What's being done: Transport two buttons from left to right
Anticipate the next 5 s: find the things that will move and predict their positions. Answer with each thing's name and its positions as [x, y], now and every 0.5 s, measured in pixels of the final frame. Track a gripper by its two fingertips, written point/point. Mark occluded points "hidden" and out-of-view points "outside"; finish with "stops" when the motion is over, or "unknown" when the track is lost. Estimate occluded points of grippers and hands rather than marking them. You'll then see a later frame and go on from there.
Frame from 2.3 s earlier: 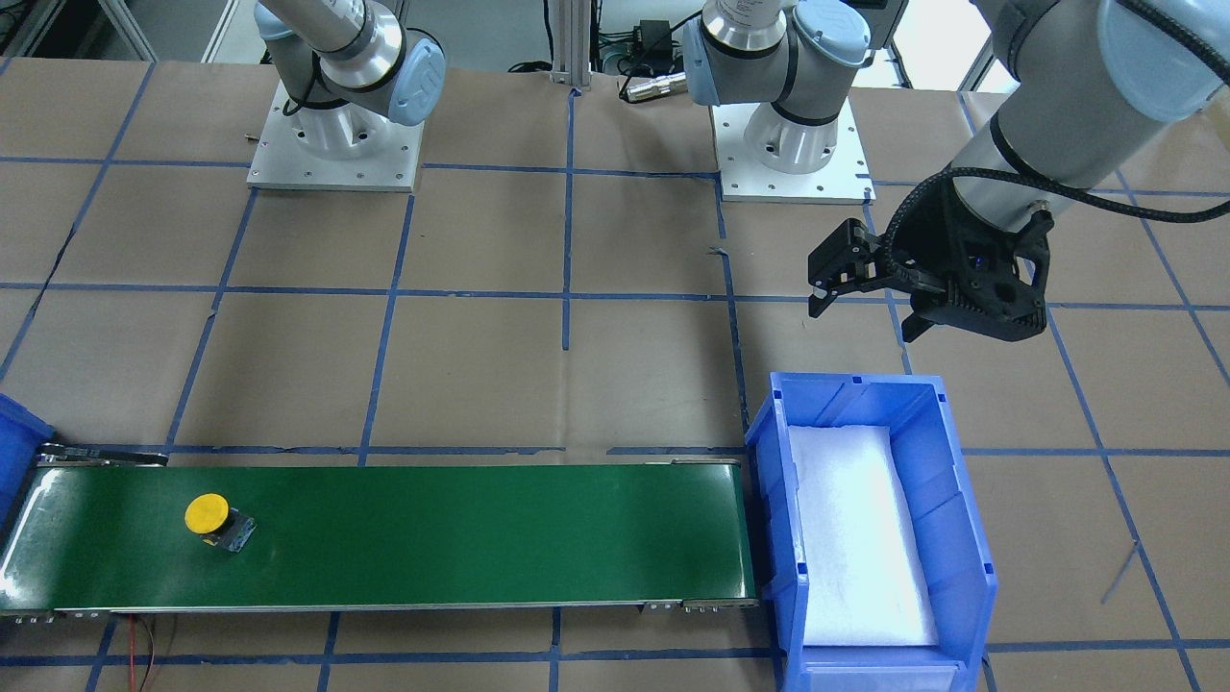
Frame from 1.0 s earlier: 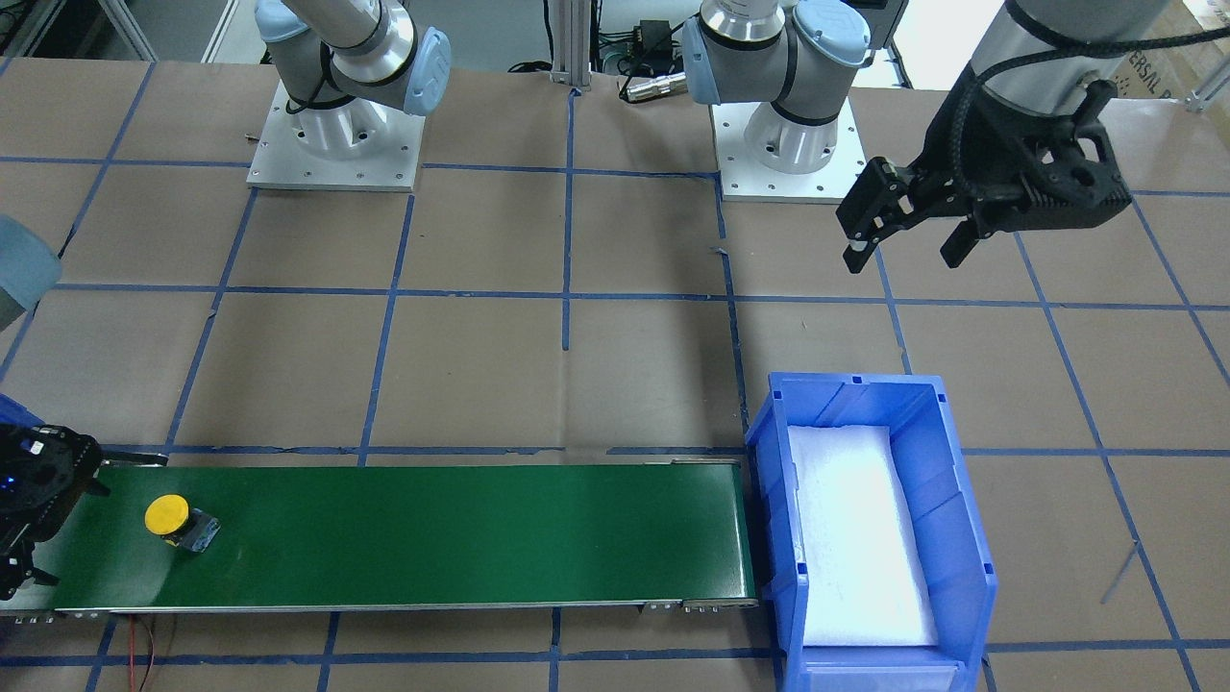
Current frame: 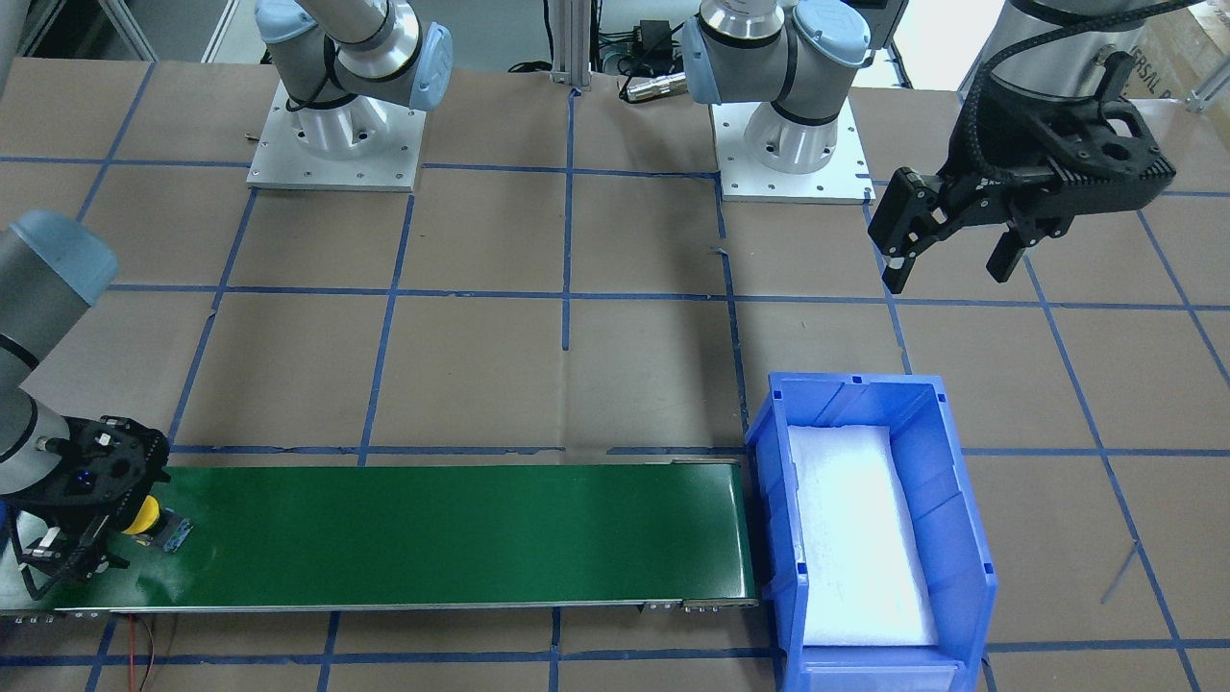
yellow push button: [154, 523] [143, 524] [121, 524] [75, 522] hidden hidden hidden hidden hidden hidden hidden
robot's left gripper: [989, 278]/[893, 289] [994, 283]/[900, 298] [1022, 276]/[929, 303] [1022, 265]/[930, 293] [1017, 280]/[926, 307] stops
robot's right gripper: [164, 483]/[123, 561] [164, 483]/[124, 562] [158, 494]/[124, 558] [130, 507]/[110, 545] outside outside outside outside outside outside outside

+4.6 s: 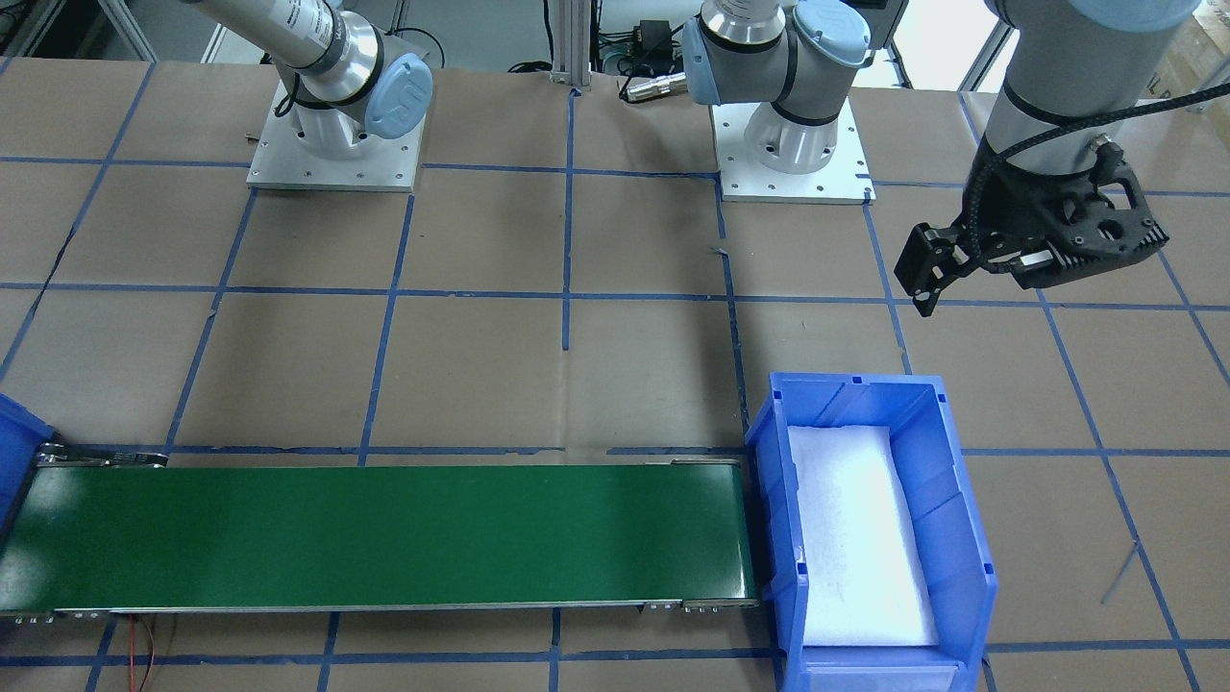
robot's right gripper: outside outside outside outside [161, 240]/[57, 299] [269, 267]/[160, 305] [287, 275]/[173, 290] [298, 280]/[187, 291] [298, 281]/[187, 291] [296, 281]/[185, 291] [278, 283]/[167, 294]

